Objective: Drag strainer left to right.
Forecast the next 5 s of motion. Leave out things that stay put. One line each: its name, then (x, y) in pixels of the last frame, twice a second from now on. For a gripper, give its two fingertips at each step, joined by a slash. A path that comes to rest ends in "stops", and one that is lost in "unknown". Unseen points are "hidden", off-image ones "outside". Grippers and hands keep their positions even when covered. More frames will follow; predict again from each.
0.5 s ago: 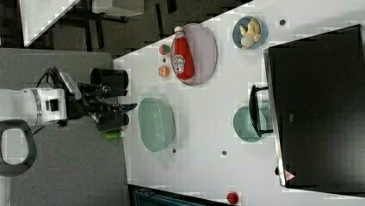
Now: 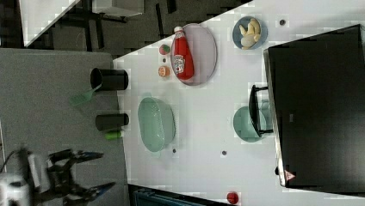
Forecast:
green oval strainer: (156, 125) (156, 125) (156, 125) (156, 125) (156, 125) (156, 125) (156, 125) (165, 125) (174, 125) (184, 125) (197, 123)
robot gripper: (104, 154)/(115, 183) (113, 148)/(123, 174) (122, 142)/(130, 164) (131, 136)/(137, 155) (141, 130)/(146, 150) (150, 125)/(154, 147) (160, 119)/(163, 143) (170, 117)/(173, 141) (180, 116)/(182, 141) (191, 114)/(194, 139) (205, 110)/(209, 137)

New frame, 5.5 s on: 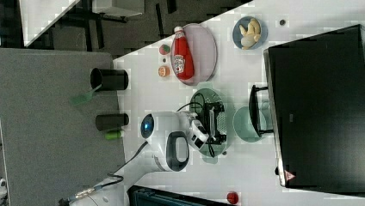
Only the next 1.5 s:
robot gripper: (224, 108)/(226, 138) (209, 113)/(211, 141) (166, 120)/(169, 150) (123, 128)/(127, 159)

